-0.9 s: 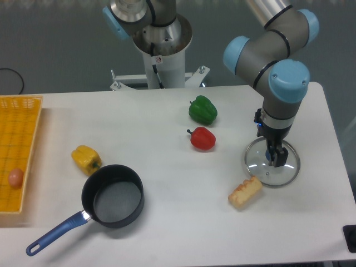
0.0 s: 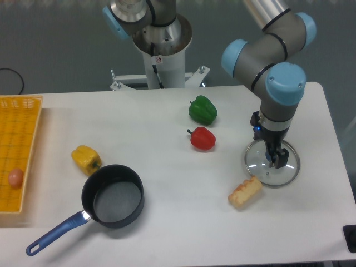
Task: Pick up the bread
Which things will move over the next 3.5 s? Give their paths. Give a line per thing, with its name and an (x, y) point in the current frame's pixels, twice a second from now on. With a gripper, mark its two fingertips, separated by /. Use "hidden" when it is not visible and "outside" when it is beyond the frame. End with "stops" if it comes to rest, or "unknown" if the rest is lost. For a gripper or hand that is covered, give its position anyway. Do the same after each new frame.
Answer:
golden bread loaf: (245, 192) (245, 192) (245, 192) (245, 192) (245, 192) (246, 189) (248, 184) (249, 180)
gripper: (273, 164)/(258, 139) (266, 176)/(250, 151) (261, 193)/(241, 169) (259, 199)/(240, 175) (254, 199)/(237, 177) (250, 196)/(240, 182) (254, 192)/(245, 180) (255, 181)/(248, 168)

